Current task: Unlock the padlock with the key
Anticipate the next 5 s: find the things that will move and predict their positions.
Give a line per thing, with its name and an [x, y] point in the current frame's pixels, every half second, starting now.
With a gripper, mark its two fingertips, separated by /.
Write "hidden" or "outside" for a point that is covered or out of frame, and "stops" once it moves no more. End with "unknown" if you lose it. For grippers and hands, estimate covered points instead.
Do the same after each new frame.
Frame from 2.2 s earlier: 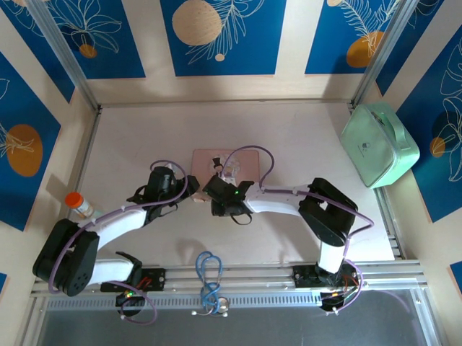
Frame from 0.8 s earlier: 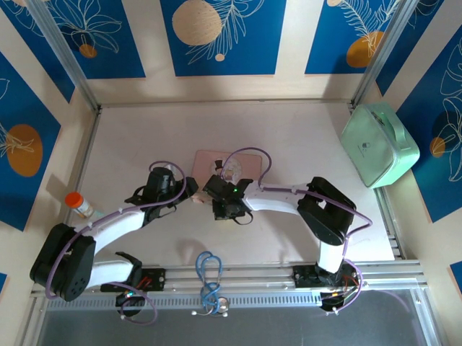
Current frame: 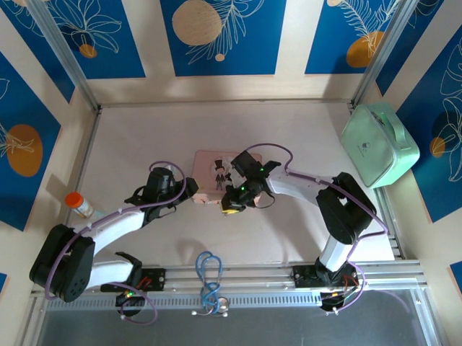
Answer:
robot's left gripper: [179, 185]/[189, 179] [179, 185]/[188, 179] [177, 185]/[187, 179] [176, 186]/[186, 180] [168, 189]/[177, 180] [191, 204]/[199, 196] [198, 199]/[203, 192] [197, 198]/[202, 191] [192, 198]/[197, 192] [189, 198]/[195, 191] [168, 162]/[177, 155]
robot's right gripper: [223, 210]/[225, 210] [223, 208]/[224, 209] [221, 208]/[222, 208] [221, 207]/[222, 207] [220, 206]/[221, 206] [219, 209]/[220, 209] [217, 208]/[218, 208] [217, 213]/[218, 214] [215, 217]/[220, 218] [216, 221]/[233, 222] [214, 217]/[230, 217]

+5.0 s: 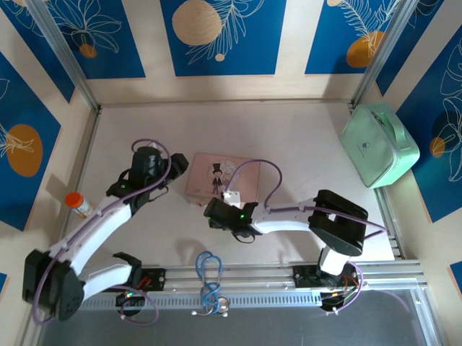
small silver key on a ring: hidden hidden hidden [222, 217] [225, 212] [224, 208] [223, 205] [221, 203] [219, 203] [220, 205] [224, 205]
robot's left gripper: [168, 162]/[177, 155] [176, 170]/[186, 164] [177, 177]/[186, 171] [179, 178]/[187, 173] [180, 178]/[187, 173] [178, 183]/[185, 178] [177, 183]/[184, 178] [187, 202]/[196, 194] [202, 200]/[205, 190] [211, 199]/[209, 191] [209, 202]/[207, 194]
robot's right gripper: [214, 217]/[231, 217] [215, 216]/[226, 216] [219, 216]/[221, 216] [220, 216]/[221, 216] [226, 211]/[227, 211] [230, 204]/[230, 204] [224, 204]/[225, 204] [220, 204]/[220, 204] [219, 203]/[219, 203] [218, 202]/[218, 202] [225, 207]/[232, 208]

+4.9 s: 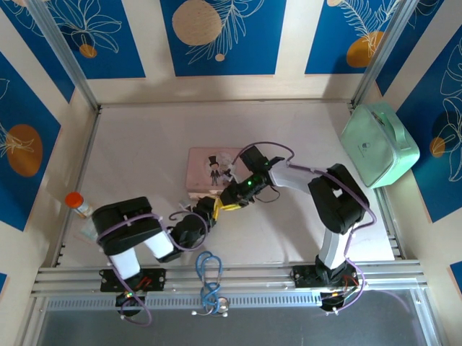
robot's left gripper: [211, 200]/[209, 193] [172, 174]/[177, 163] [165, 171]/[179, 163] [174, 169]/[187, 162] [179, 171]/[191, 165] stops
robot's right gripper: [220, 206]/[224, 207] [226, 224]/[240, 224] [231, 206]/[231, 207] [215, 203]/[231, 207] [221, 203]/[234, 206] [214, 198]/[226, 199] [212, 199]/[222, 198] [213, 195]/[228, 199] [216, 197]/[230, 202] [214, 197]/[226, 201] [212, 198]/[221, 198]

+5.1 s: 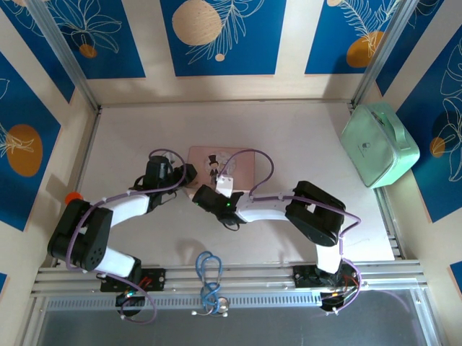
robot's left gripper: [182, 171]/[190, 165] [182, 171]/[190, 165] [183, 172]/[191, 167] [185, 173]/[193, 168] [185, 173]/[193, 168] [186, 173]/[194, 168] [186, 174]/[194, 168] [185, 173]/[193, 168] [185, 175]/[193, 170] [171, 172]/[181, 166] [153, 203]/[169, 195]
robot's right gripper: [210, 197]/[223, 199] [214, 197]/[221, 200] [216, 202]/[222, 203] [217, 203]/[234, 203] [213, 203]/[228, 209] [221, 202]/[230, 206] [225, 200]/[234, 203] [219, 198]/[224, 197] [211, 202]/[218, 197] [217, 211]/[233, 204] [236, 194]/[253, 193]

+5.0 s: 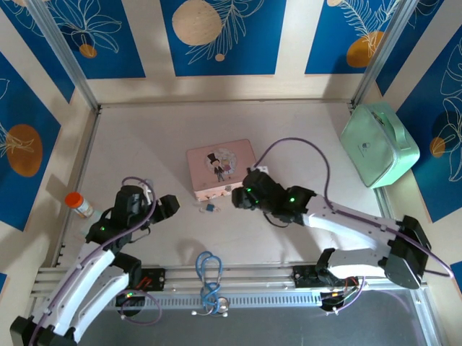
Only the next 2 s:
robot's left gripper: [154, 203]/[169, 195] [113, 178]/[142, 169] [107, 180]/[133, 173] [120, 161]/[145, 158] [126, 168]/[151, 165]
robot's right gripper: [236, 195]/[252, 193] [292, 175]/[311, 180] [309, 164]/[330, 170] [298, 160]/[321, 163] [292, 160]/[315, 160]

